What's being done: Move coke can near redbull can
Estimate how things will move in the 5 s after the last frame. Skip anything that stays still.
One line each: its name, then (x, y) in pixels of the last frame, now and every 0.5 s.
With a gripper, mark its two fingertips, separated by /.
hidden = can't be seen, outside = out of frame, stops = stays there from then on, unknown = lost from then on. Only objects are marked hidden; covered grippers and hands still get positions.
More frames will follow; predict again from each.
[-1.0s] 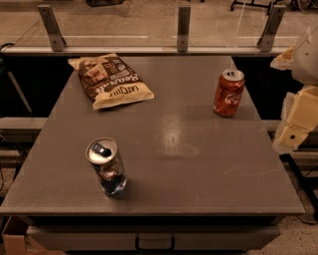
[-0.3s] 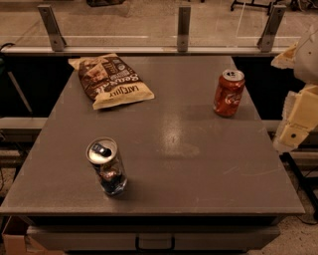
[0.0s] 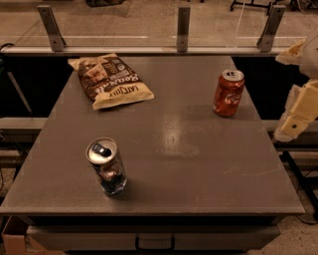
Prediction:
red coke can: (229, 94) (229, 94) (229, 94) (229, 94) (229, 94) (229, 93) (231, 83) (231, 77) (229, 79) (209, 94) (183, 115)
robot gripper: (278, 137)/(277, 58) (263, 124)/(268, 58) (250, 116)/(260, 61) (238, 110)/(248, 65) (224, 106)/(229, 71) (218, 95)/(222, 74) (220, 84)/(224, 65) (221, 77)/(225, 58) (219, 79)/(223, 60) (199, 96)/(203, 75) (174, 118)/(176, 95)

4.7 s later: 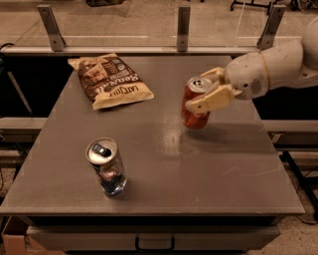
red coke can: (197, 103) (176, 121) (165, 128) (157, 129) (147, 126) (152, 130) (155, 135) (155, 140) (154, 140) (151, 144) (146, 147)
robot gripper: (188, 106)/(191, 84) (168, 124)/(169, 100) (156, 133)/(157, 108) (148, 136)/(147, 108) (138, 136)/(135, 105) (143, 139)/(140, 109) (148, 145)/(140, 116) (153, 157)/(138, 120) (168, 177)/(135, 115) (163, 183)/(130, 120) (157, 189)/(126, 125)

